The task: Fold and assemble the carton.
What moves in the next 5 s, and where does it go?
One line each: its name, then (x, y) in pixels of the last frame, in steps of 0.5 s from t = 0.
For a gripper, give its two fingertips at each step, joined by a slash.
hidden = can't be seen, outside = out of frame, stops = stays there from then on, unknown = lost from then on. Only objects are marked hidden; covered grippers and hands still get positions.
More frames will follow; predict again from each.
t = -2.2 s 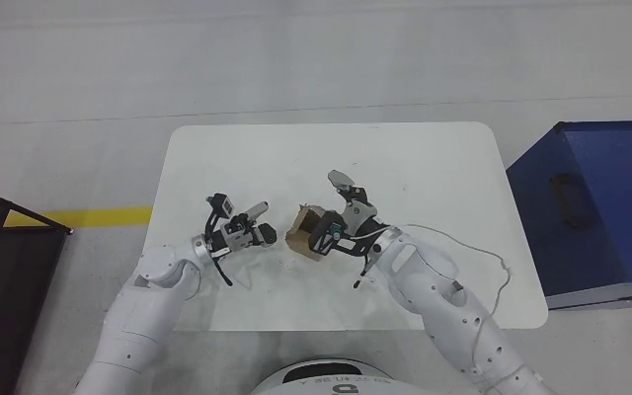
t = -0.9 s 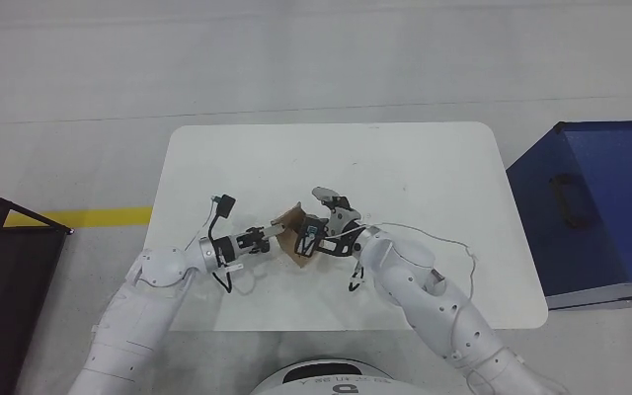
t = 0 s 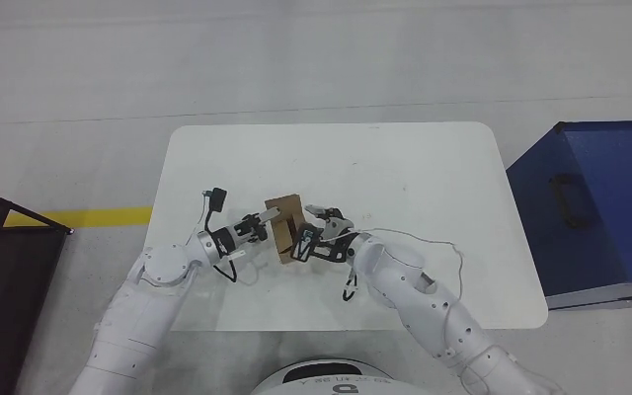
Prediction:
brown cardboard carton: (289, 229) (311, 234) (333, 231) (342, 227) (340, 228) (339, 228) (339, 229) (338, 229) (338, 228) (336, 228) (338, 237)
robot's left gripper: (265, 227)/(278, 209) (285, 233)/(291, 212) (314, 235)/(323, 211) (320, 223)/(329, 197) (319, 221)/(329, 196) (318, 222)/(328, 198) (318, 223)/(328, 199) (318, 223)/(328, 199) (317, 222)/(327, 197) (312, 218)/(319, 192) (292, 205)/(285, 177)
robot's right gripper: (302, 227)/(311, 203) (305, 218)/(320, 191) (349, 214)/(387, 176) (359, 208)/(413, 173) (351, 226)/(396, 193) (352, 224)/(365, 213) (349, 218)/(368, 205) (344, 223)/(358, 213) (347, 223)/(354, 218) (346, 223)/(351, 219) (346, 221)/(347, 221)

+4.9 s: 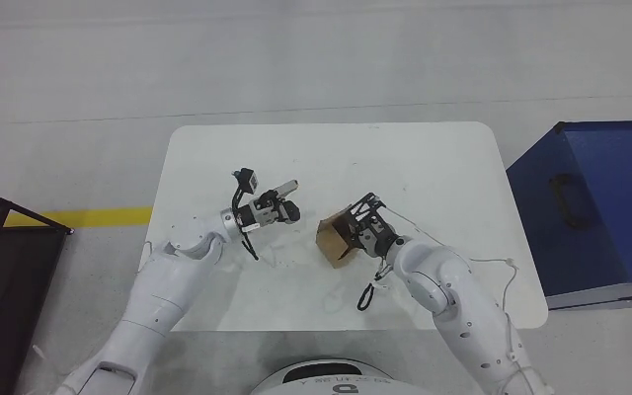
robot's left gripper: (300, 209)/(296, 181) (297, 204)/(297, 177) (301, 204)/(327, 188) (310, 229)/(344, 225) (308, 231)/(345, 231) (306, 235)/(344, 237) (305, 237)/(344, 240) (301, 225)/(337, 224) (271, 203)/(297, 188) stops
robot's right gripper: (346, 220)/(347, 220) (333, 230)/(366, 202) (353, 259)/(392, 225) (340, 260)/(377, 226) (338, 268)/(372, 228) (337, 264)/(371, 225) (346, 247)/(364, 227) (339, 261)/(362, 221) (343, 264)/(344, 212) (335, 258)/(328, 210) (335, 254)/(329, 215)

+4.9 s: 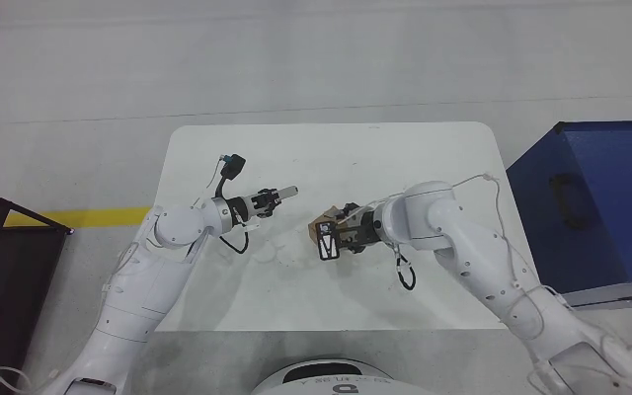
robot's left gripper: (271, 203)/(298, 189) (271, 203)/(298, 189) (271, 203)/(298, 189) (271, 203)/(298, 189) (286, 212)/(312, 199) (302, 212)/(322, 206) (310, 217)/(330, 213) (312, 221)/(331, 218) (314, 225)/(331, 224) stops
robot's right gripper: (336, 254)/(329, 210) (333, 247)/(327, 220) (329, 237)/(328, 228) (317, 255)/(317, 209) (335, 247)/(353, 207) (335, 249)/(352, 212) (333, 252)/(348, 218) (333, 249)/(347, 217) (334, 249)/(348, 218) (342, 257)/(361, 218) (335, 248)/(358, 208)

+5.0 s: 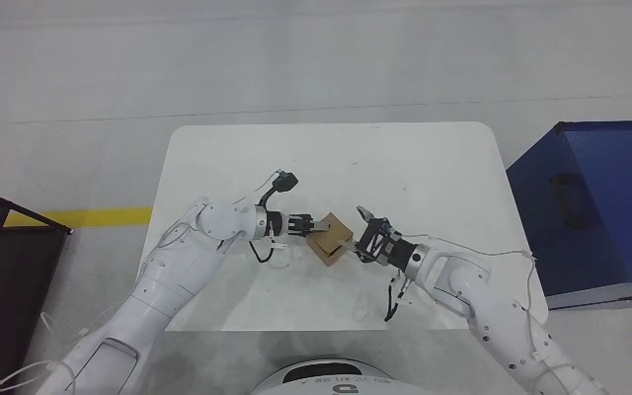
robot's left gripper: (315, 225)/(331, 226) (316, 226)/(332, 227) (315, 223)/(333, 223) (315, 221)/(334, 221) (318, 223)/(333, 223) (318, 224)/(333, 224) (317, 224)/(333, 225) (317, 224)/(332, 224) (309, 218)/(333, 217) (294, 219)/(321, 219) (301, 225)/(327, 225)
robot's right gripper: (335, 248)/(358, 208) (334, 252)/(359, 208) (338, 247)/(365, 203) (344, 258)/(372, 207) (336, 251)/(366, 201) (339, 253)/(367, 205) (336, 254)/(363, 203) (333, 251)/(359, 203) (334, 242)/(361, 198) (336, 231)/(347, 214) (327, 264)/(363, 212)

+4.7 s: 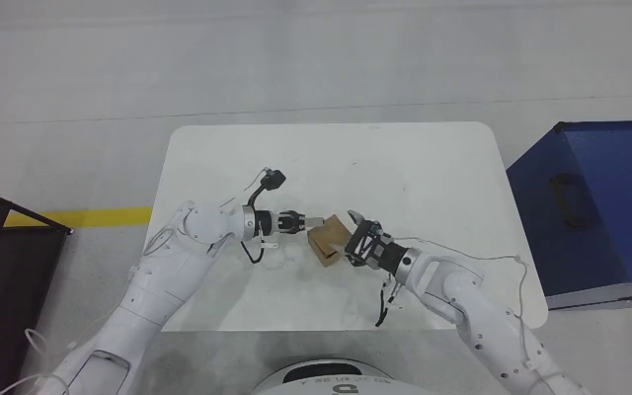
brown cardboard carton: (330, 240) (332, 241) (343, 245) (348, 247) (348, 247) (348, 244) (350, 240) stops
robot's left gripper: (297, 221)/(324, 222) (307, 230)/(332, 231) (328, 251)/(352, 254) (321, 239)/(346, 240) (320, 240)/(348, 245) stops
robot's right gripper: (327, 250)/(350, 211) (325, 270)/(363, 221) (349, 272)/(392, 232) (357, 270)/(399, 237) (354, 267)/(392, 240) (361, 259)/(391, 243) (360, 255)/(386, 242) (363, 252)/(386, 241) (366, 239)/(383, 233) (373, 234)/(389, 229) (364, 236)/(381, 228)

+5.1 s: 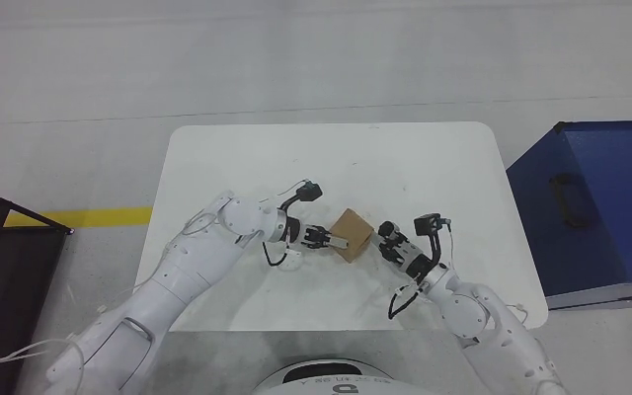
brown cardboard carton: (351, 235) (350, 234) (350, 233) (340, 222) (334, 215) (329, 217) (327, 217) (312, 223) (306, 228) stops
robot's left gripper: (318, 238)/(348, 245) (317, 236)/(348, 242) (314, 235)/(346, 245) (298, 222)/(333, 231) (285, 203)/(313, 198) (269, 191)/(297, 178) (273, 196)/(300, 185) (255, 193)/(281, 178) (269, 213)/(297, 206) (284, 223)/(312, 219) (286, 222)/(314, 218)
robot's right gripper: (364, 233)/(381, 226) (374, 228)/(406, 217) (369, 220)/(412, 206) (361, 223)/(403, 205) (341, 242)/(374, 213) (294, 295)/(307, 251) (343, 227)/(372, 197) (310, 271)/(326, 230) (333, 243)/(353, 208) (330, 239)/(355, 211) (322, 233)/(341, 211)

